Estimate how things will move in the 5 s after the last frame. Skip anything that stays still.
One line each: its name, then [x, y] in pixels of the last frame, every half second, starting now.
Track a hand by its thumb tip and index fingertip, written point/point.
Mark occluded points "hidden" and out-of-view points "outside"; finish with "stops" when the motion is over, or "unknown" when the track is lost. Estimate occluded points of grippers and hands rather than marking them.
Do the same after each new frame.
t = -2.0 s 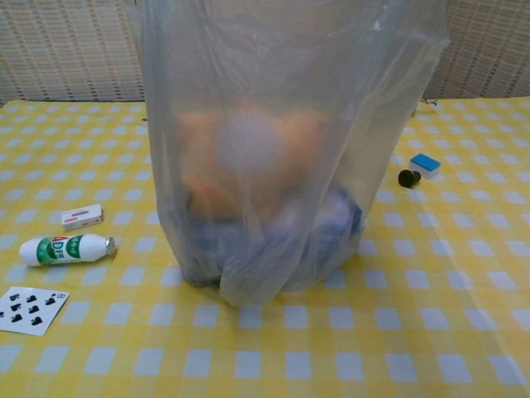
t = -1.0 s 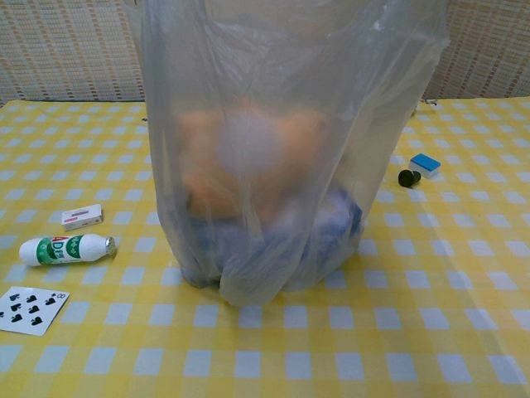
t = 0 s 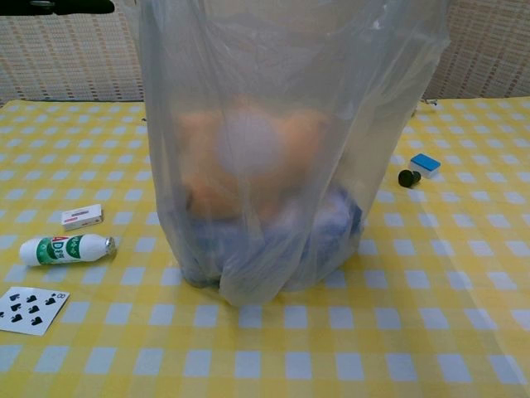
translucent plastic bag with orange plush toy and blue packet: [273, 143] [273, 143] [276, 143] [281, 147] [283, 152] [284, 155] [284, 156] [284, 164] [291, 162] [301, 153] [303, 152]
five-fingered robot hand: [46, 0]/[112, 0] [87, 0]/[153, 0] [142, 0]/[208, 0] [186, 0]/[253, 0] [225, 0]/[291, 0] [261, 0]/[328, 0] [280, 0]/[348, 0] [294, 0]/[366, 0] [335, 0]/[407, 0] [360, 0]/[434, 0] [372, 0]/[447, 0]

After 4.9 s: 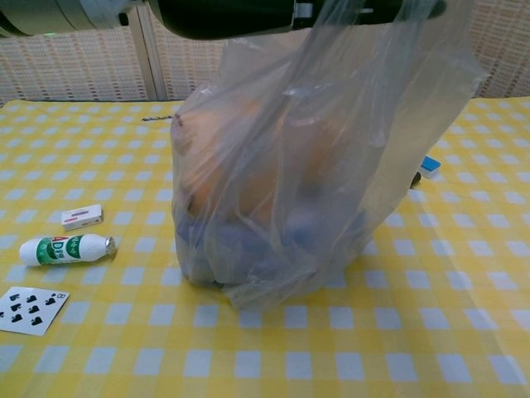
translucent plastic bag with orange plush toy and blue packet: [303, 150] [301, 158] [298, 162] [302, 173] [324, 167] [325, 168] [319, 164] [320, 162] [319, 161] [318, 158] [309, 155]
five-fingered robot hand: [371, 0]/[446, 0] [377, 0]/[451, 0] [379, 0]/[451, 0] [406, 0]/[491, 0] [451, 0]/[523, 0] [440, 0]/[517, 0] [415, 0]/[480, 0] [419, 0]/[489, 0] [415, 0]/[481, 0] [411, 0]/[473, 0] [406, 0]/[472, 0]

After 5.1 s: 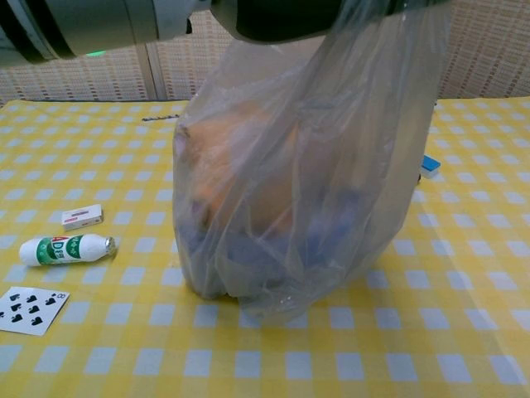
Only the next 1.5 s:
translucent plastic bag with orange plush toy and blue packet: [303, 154] [279, 154] [252, 143] [283, 75]
five-fingered robot hand: [393, 0]/[455, 0] [319, 0]/[369, 0] outside outside

